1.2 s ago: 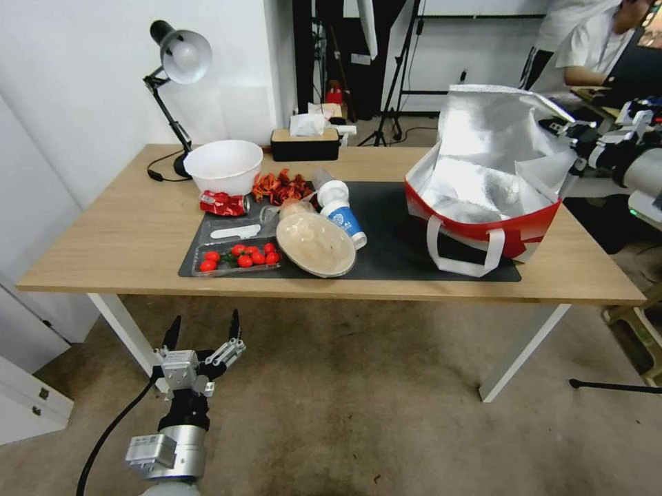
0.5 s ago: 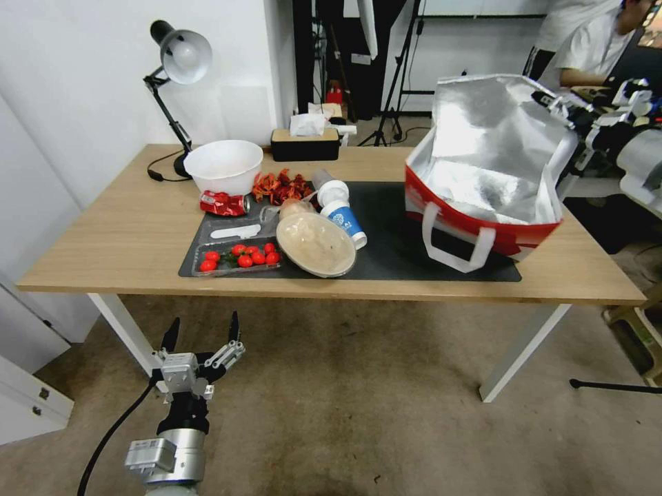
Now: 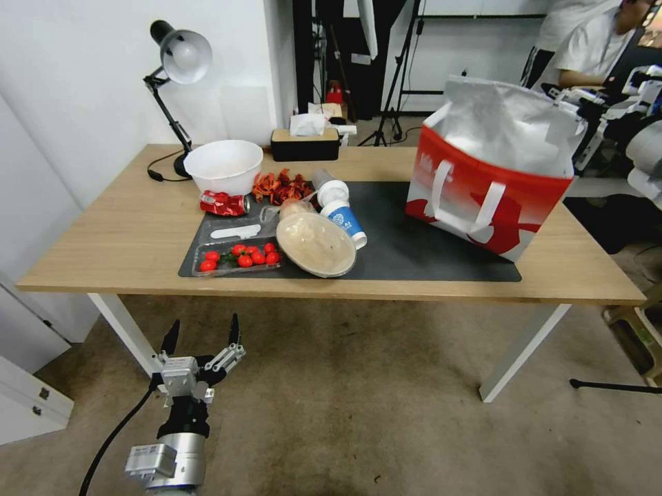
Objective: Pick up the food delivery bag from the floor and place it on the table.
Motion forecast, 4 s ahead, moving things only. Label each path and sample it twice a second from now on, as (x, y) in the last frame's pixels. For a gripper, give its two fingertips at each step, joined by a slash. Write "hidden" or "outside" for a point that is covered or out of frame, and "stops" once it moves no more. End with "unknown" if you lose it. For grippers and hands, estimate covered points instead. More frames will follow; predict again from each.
robot's left gripper: (181, 320)/(236, 314) (180, 320)/(236, 314) (177, 317)/(234, 311) (177, 314)/(233, 308) (186, 310)/(242, 310) (200, 310)/(254, 316) (205, 313)/(258, 321) stops
robot's right gripper: (581, 97)/(545, 82) (580, 96)/(542, 84) (577, 102)/(538, 91) (537, 126)/(493, 125) (518, 239)/(470, 245) (532, 307)/(478, 312) (533, 318)/(479, 321) stops

